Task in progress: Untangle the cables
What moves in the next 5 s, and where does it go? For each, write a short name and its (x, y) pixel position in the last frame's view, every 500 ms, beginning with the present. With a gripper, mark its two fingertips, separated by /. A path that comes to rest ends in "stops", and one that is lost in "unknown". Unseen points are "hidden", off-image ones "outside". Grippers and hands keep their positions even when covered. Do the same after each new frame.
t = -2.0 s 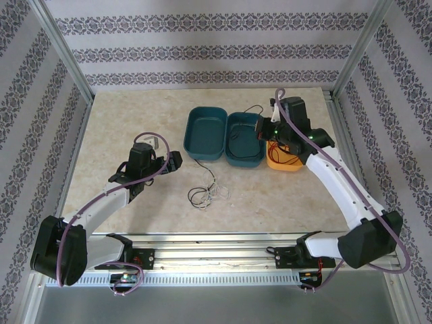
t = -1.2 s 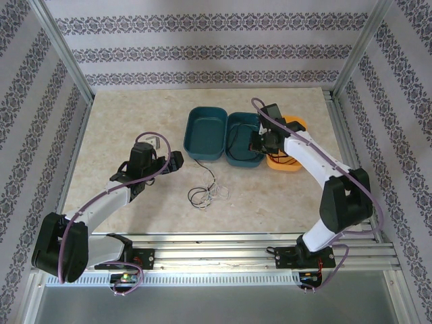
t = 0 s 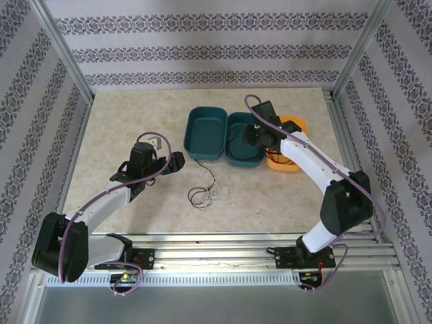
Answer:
black cable: (202, 188) (202, 188) (202, 188) (202, 188) (201, 188) (188, 188) (177, 179) (172, 163) (179, 149) (200, 139) (246, 135)
white cable: (212, 194) (212, 194) (212, 194) (212, 194) (212, 194) (199, 189) (190, 186) stops
white cable: (213, 193) (213, 193) (213, 193) (213, 193) (213, 193) (200, 189) (191, 187) stops
white cable: (215, 194) (215, 194) (215, 194) (215, 194) (214, 194) (201, 190) (192, 188) stops
robot's left gripper: (161, 161)/(181, 157) (159, 164)/(179, 159) (133, 170)/(152, 159) (126, 175)/(143, 161) (127, 175)/(144, 161) (129, 174)/(145, 160) (135, 172)/(151, 159) (139, 171)/(154, 159) (139, 170)/(154, 158) (142, 171)/(156, 159) (144, 171)/(159, 160)
robot's right gripper: (247, 136)/(259, 138) (225, 164)/(235, 163) (191, 191)/(199, 187) (188, 204)/(193, 200) (191, 204)/(192, 203) (185, 196)/(185, 196) (176, 176)/(176, 176) (173, 166)/(173, 166) (182, 153)/(182, 153) (202, 136)/(202, 136) (247, 122)/(247, 122)

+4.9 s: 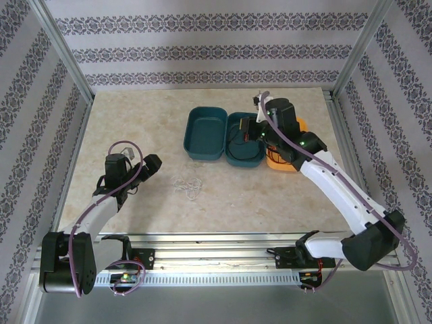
black cable: (246, 134) (246, 140) (245, 143) stops
white cable: (187, 187) (187, 187) (187, 187) (187, 187) (187, 187) (187, 187) (187, 187) (187, 187) (187, 187) (188, 186) (190, 173)
white cable: (190, 188) (190, 188) (190, 188) (190, 188) (190, 188) (190, 188) (190, 188) (190, 188) (190, 188) (191, 187) (193, 175)
white cable: (190, 190) (190, 190) (190, 190) (190, 190) (190, 190) (190, 190) (190, 190) (190, 190) (190, 190) (192, 188) (193, 176)
robot's left gripper: (144, 171)/(159, 160) (144, 172)/(159, 160) (145, 171)/(160, 160) (145, 171)/(160, 160) (145, 171)/(160, 160) (145, 171)/(160, 160) (145, 169)/(160, 158) (162, 165)/(176, 162) (167, 176)/(175, 177) (170, 179)/(176, 181) (177, 171)/(177, 171)
robot's right gripper: (242, 122)/(242, 122) (248, 130)/(249, 130) (245, 140)/(245, 140) (238, 142)/(238, 142) (229, 144)/(229, 144) (236, 147)/(236, 147) (236, 139)/(245, 140) (226, 145)/(249, 145) (227, 161)/(250, 161) stops

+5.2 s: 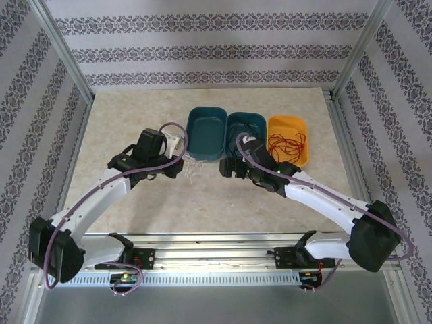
white cable: (191, 165) (199, 162) (196, 165) (197, 165) (187, 159) (186, 158) (195, 160) (196, 157) (195, 148) (195, 136) (196, 135)
white cable: (193, 167) (201, 165) (197, 168) (199, 168) (189, 162) (189, 167) (199, 174) (201, 170) (200, 162) (199, 146) (198, 145)
white cable: (193, 169) (201, 167) (197, 171) (198, 171) (188, 165) (191, 172) (203, 181) (202, 174) (202, 165) (200, 149) (199, 147)
robot's left gripper: (182, 164)/(182, 164) (187, 159)/(187, 159) (191, 163)/(191, 163) (190, 162)/(190, 162) (177, 147)/(177, 147) (179, 147)/(179, 147) (191, 151)/(191, 151) (187, 143)/(187, 143) (178, 126)/(178, 126) (180, 109)/(180, 109) (186, 110)/(186, 110)
robot's right gripper: (224, 164)/(247, 164) (207, 173)/(224, 170) (197, 172)/(212, 169) (203, 173)/(208, 172) (222, 182)/(222, 182) (208, 183)/(223, 175) (189, 165)/(204, 152) (195, 172)/(199, 169) (212, 183)/(216, 180) (215, 185)/(220, 183) (191, 171)/(210, 157)

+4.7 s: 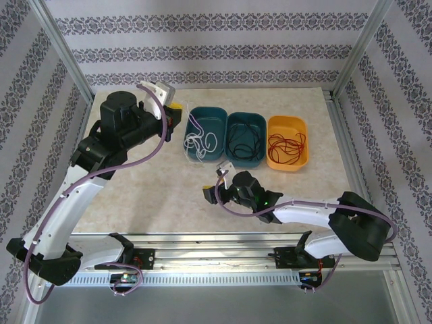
white cable: (195, 134) (196, 135) (199, 136) (197, 131) (190, 123) (188, 101) (175, 97) (150, 84) (169, 99) (187, 114) (206, 129)
white cable: (199, 144) (198, 145) (200, 147) (204, 145) (212, 150) (228, 148) (235, 158) (244, 156) (252, 155) (260, 155) (268, 154)
white cable: (200, 146) (198, 148) (200, 150) (206, 148) (216, 155) (234, 155) (247, 166) (250, 163) (256, 161) (262, 160) (268, 159)
robot's left gripper: (181, 108)/(181, 108) (187, 111)/(187, 111) (189, 114)/(189, 114) (179, 106)/(179, 106) (159, 80)/(159, 80) (146, 56)/(146, 56) (122, 39)/(122, 39) (92, 21)/(92, 21) (105, 40)/(105, 40) (173, 91)/(173, 91) (191, 109)/(191, 109)
robot's right gripper: (205, 187)/(218, 178) (187, 163)/(206, 150) (187, 151)/(208, 139) (201, 152)/(201, 152) (226, 173)/(226, 173) (246, 180)/(246, 180) (266, 185)/(266, 185) (268, 188)/(268, 188) (272, 187)/(272, 187) (262, 171)/(263, 171) (258, 161)/(259, 161)

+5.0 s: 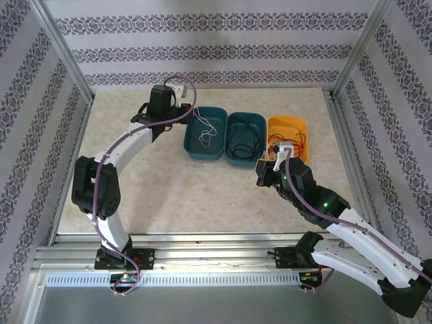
white cable: (268, 154) (258, 157) (254, 156) (249, 155) (240, 151) (226, 143) (213, 134) (210, 137) (208, 138) stops
white cable: (268, 159) (257, 161) (252, 163) (247, 167) (245, 173) (248, 178) (251, 184) stops
robot's left gripper: (191, 109)/(191, 109) (189, 118)/(200, 119) (185, 116)/(199, 118) (219, 157)/(227, 169) (234, 165)/(237, 170) (221, 150)/(221, 150) (203, 131)/(203, 131) (201, 121)/(201, 121) (198, 128)/(198, 128) (191, 126)/(202, 129) (178, 116)/(202, 120)
robot's right gripper: (258, 161)/(259, 161) (249, 166)/(249, 166) (243, 166)/(244, 166) (238, 165)/(239, 165) (234, 163)/(234, 163) (241, 165)/(248, 165) (247, 167)/(256, 168) (253, 176)/(264, 178) (254, 180)/(268, 182) (251, 181)/(265, 182) (249, 181)/(267, 182)

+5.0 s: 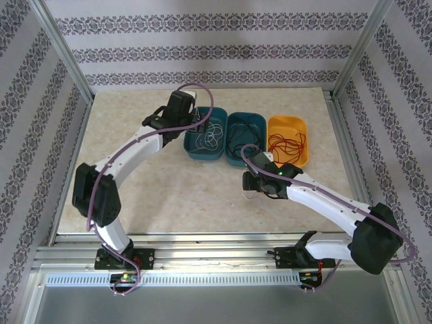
white cable: (250, 183) (250, 183) (250, 183) (250, 183) (250, 183) (249, 185) (245, 193) (234, 187) (218, 162) (211, 135) (212, 133)
robot's left gripper: (178, 116)/(202, 120) (164, 129)/(189, 132) (144, 151)/(169, 150) (142, 155)/(167, 153) (143, 155)/(167, 153) (143, 155)/(167, 153) (143, 155)/(167, 153) (142, 154)/(167, 152) (138, 154)/(163, 151) (135, 153)/(161, 150) (134, 153)/(160, 151)
robot's right gripper: (249, 181)/(267, 182) (244, 180)/(268, 180) (241, 182)/(265, 181) (239, 185)/(260, 184) (241, 186)/(260, 186) (241, 187)/(255, 187) (238, 193)/(241, 193) (228, 186)/(228, 186) (214, 152)/(214, 152) (203, 104)/(204, 104) (197, 112)/(200, 111)

